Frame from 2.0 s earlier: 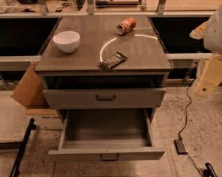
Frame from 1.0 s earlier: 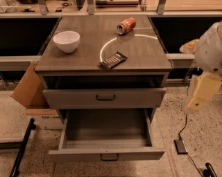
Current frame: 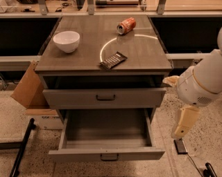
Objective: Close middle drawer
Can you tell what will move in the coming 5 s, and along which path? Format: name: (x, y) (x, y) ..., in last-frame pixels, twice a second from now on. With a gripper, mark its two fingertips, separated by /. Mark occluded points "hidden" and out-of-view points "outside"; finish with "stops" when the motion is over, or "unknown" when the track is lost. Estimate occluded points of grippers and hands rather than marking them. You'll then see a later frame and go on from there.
robot gripper with yellow fingers: (163, 81)/(175, 137) (155, 99)/(169, 152) (147, 117)/(162, 167) (141, 130)/(159, 176) (138, 137)/(160, 176) (141, 150)/(156, 176) (145, 166)/(148, 173) (147, 167)/(149, 170) (146, 167)/(148, 170) (146, 165)/(147, 168) (145, 160)/(146, 162)

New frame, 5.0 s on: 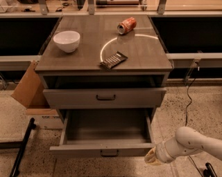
gray drawer with black handle: (107, 132) (107, 130) (107, 127) (107, 125) (107, 122) (107, 118) (107, 116) (107, 113) (107, 111) (107, 109) (107, 108)
robot gripper with yellow fingers: (145, 160)/(146, 162) (144, 156)/(146, 159) (144, 155)/(146, 158) (142, 149)/(144, 152) (142, 144)/(143, 147) (140, 138)/(141, 141) (139, 135)/(140, 137) (138, 131)/(139, 134) (137, 129)/(138, 131) (136, 126)/(137, 129) (135, 125)/(136, 128)

